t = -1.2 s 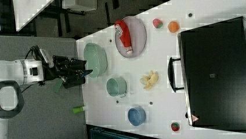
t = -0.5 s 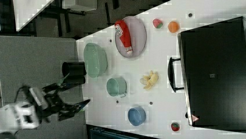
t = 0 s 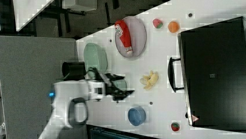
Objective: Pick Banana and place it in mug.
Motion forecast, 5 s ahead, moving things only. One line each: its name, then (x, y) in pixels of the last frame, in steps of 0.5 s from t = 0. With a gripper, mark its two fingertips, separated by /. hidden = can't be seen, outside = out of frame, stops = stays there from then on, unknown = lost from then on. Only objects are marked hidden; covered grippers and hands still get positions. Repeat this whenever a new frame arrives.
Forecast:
yellow peeled toy banana: (150, 80) (150, 80) (149, 80) (147, 78) (145, 76) (111, 81) (84, 88) (87, 90) (95, 89) (108, 90) (113, 90)
black two-finger gripper: (125, 77)/(135, 91) (134, 74)/(143, 86) (141, 72)/(150, 82) (142, 74)/(150, 81) (144, 77)/(149, 80) (112, 83)/(117, 87) (86, 91)/(90, 94) (88, 92)/(92, 95) (95, 91)/(99, 94) (104, 90)/(109, 97) (100, 87)/(106, 98)

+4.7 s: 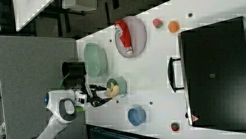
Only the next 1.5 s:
black two-finger gripper: (108, 89)/(113, 98) (94, 85)/(101, 98) (81, 81)/(89, 97) (73, 79)/(83, 96)

